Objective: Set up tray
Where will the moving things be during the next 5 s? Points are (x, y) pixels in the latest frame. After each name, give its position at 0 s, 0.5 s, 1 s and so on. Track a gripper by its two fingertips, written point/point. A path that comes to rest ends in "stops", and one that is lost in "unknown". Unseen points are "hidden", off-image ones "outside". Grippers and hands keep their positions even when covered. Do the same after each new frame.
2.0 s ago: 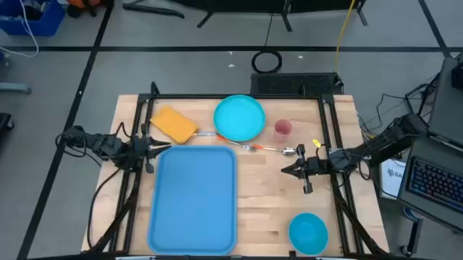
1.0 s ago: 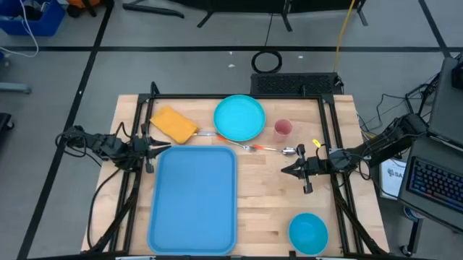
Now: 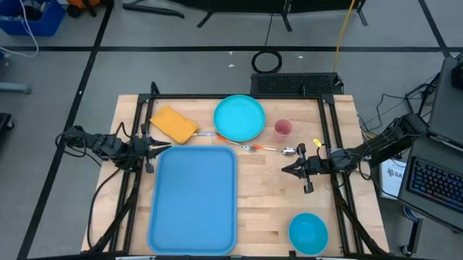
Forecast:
robot's left gripper: (171, 144)/(172, 146) (171, 144)/(172, 146) (171, 144)/(172, 146) (171, 142)/(171, 145) (171, 145)/(172, 147) (163, 135)/(163, 137) (162, 129)/(162, 131) (175, 132)/(175, 134) (178, 135)/(179, 137) stops
robot's right gripper: (282, 170)/(282, 170) (285, 171)/(285, 171) (284, 162)/(284, 162) (285, 159)/(285, 159) (282, 148)/(282, 148) (282, 138)/(282, 138) (278, 146)/(278, 146) (264, 152)/(264, 152) (253, 159)/(253, 156) (243, 151)/(244, 144) (243, 147)/(243, 140)

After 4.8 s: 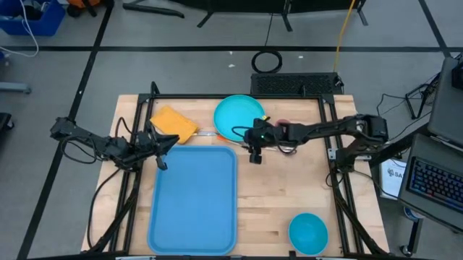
turquoise plate: (239, 118) (239, 118) (239, 118) (239, 118) (239, 117) (246, 116) (245, 117) (240, 118) (230, 131) (218, 155) (209, 174)
robot's right gripper: (242, 146)/(243, 140) (242, 146)/(242, 138) (242, 142)/(243, 135) (242, 142)/(243, 136) (243, 140)/(244, 136) (243, 138)/(243, 138) (242, 137)/(242, 137) (239, 141)/(239, 141) (232, 156)/(232, 156) (227, 181)/(227, 181) (228, 200)/(228, 200)

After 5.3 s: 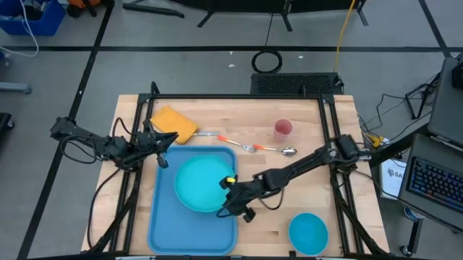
turquoise plate: (205, 183) (202, 189) (199, 194) (197, 199) stops
robot's right gripper: (222, 206)/(222, 206) (221, 215)/(221, 215) (220, 221)/(220, 221) (218, 219)/(218, 219) (217, 219)/(217, 219) (218, 220)/(217, 219) (220, 222)/(214, 217) (220, 221)/(215, 216) (224, 199)/(220, 192) (239, 172)/(237, 165) (256, 161)/(256, 154)

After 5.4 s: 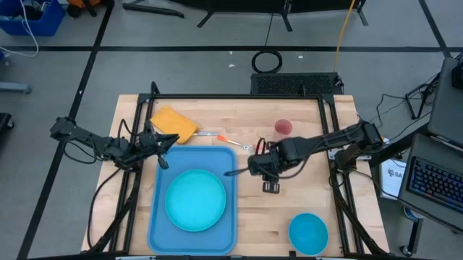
blue bowl: (308, 234) (308, 234) (308, 234) (308, 234) (308, 234) (309, 234) (310, 236) (301, 234) (279, 220) (257, 203) (243, 199)
robot's right gripper: (267, 176)/(268, 169) (276, 199)/(278, 192) (283, 219)/(287, 213) (291, 225)/(293, 219) (295, 222)/(296, 216) (298, 220)/(298, 215) (298, 220)/(299, 215) (298, 221)/(299, 217) (284, 206)/(284, 206) (262, 184)/(262, 184) (248, 180)/(248, 180)

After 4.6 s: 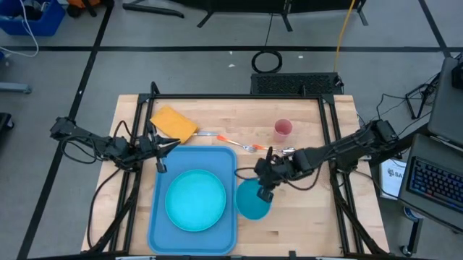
blue bowl: (253, 199) (240, 199) (228, 195) (218, 194) (211, 196) (209, 198) stops
robot's left gripper: (181, 140)/(181, 142) (182, 141)/(182, 144) (183, 145)/(183, 148) (183, 145)/(183, 147) (183, 145)/(183, 148) (183, 146)/(183, 148) (183, 146)/(183, 148) (184, 150)/(184, 152) (187, 170)/(187, 171) (192, 194)/(192, 194) (196, 202)/(196, 202)
robot's right gripper: (258, 182)/(258, 182) (243, 181)/(243, 181) (227, 176)/(227, 176) (215, 177)/(215, 177) (208, 179)/(208, 179) (208, 181)/(208, 180) (204, 182)/(204, 179) (201, 188)/(199, 182) (211, 191)/(210, 187) (231, 175)/(230, 173) (232, 175)/(231, 173)

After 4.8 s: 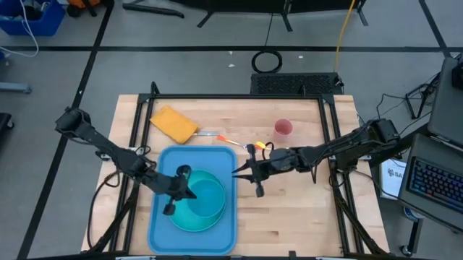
blue bowl: (205, 198) (205, 198) (205, 197) (203, 197) (200, 197) (200, 197) (200, 197) (198, 196) (196, 194) stops
robot's left gripper: (196, 199)/(196, 199) (196, 202)/(196, 202) (194, 201)/(194, 201) (191, 202)/(191, 202) (189, 203)/(189, 204) (192, 201)/(192, 201) (193, 201)/(193, 201) (189, 200)/(189, 200) (187, 200)/(187, 200) (185, 202)/(185, 202) (189, 201)/(189, 201)

